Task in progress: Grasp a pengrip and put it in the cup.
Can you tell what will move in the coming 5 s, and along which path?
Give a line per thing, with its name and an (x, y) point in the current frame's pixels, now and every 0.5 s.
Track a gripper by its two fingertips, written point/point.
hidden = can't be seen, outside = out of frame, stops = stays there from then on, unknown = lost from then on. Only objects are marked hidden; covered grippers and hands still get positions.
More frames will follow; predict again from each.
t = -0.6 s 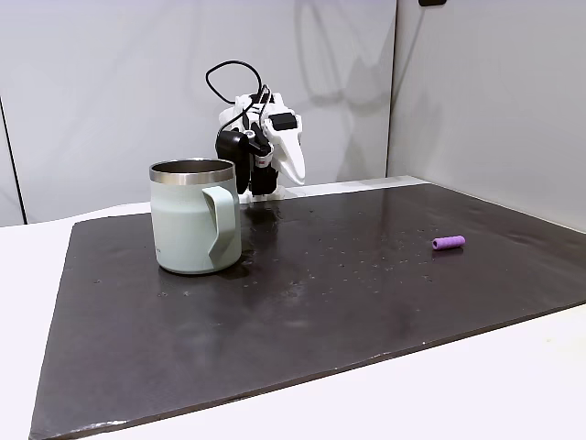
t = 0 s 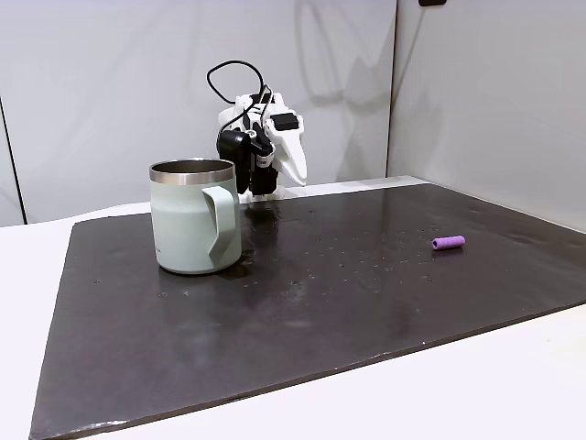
purple pen grip: (449, 243) (449, 243) (449, 243) (449, 243) (449, 243) (449, 243) (449, 243) (450, 229) (450, 156) (401, 85) (288, 69)
white robot gripper: (305, 181)/(302, 184) (329, 144)/(326, 147) (355, 122)/(351, 124) (392, 154)/(382, 155) (429, 185)/(412, 187) (448, 213)/(429, 213) (454, 238)/(437, 235) (454, 233)/(442, 229) (450, 158)/(442, 156) (400, 85)/(394, 84) (285, 69)/(285, 69)

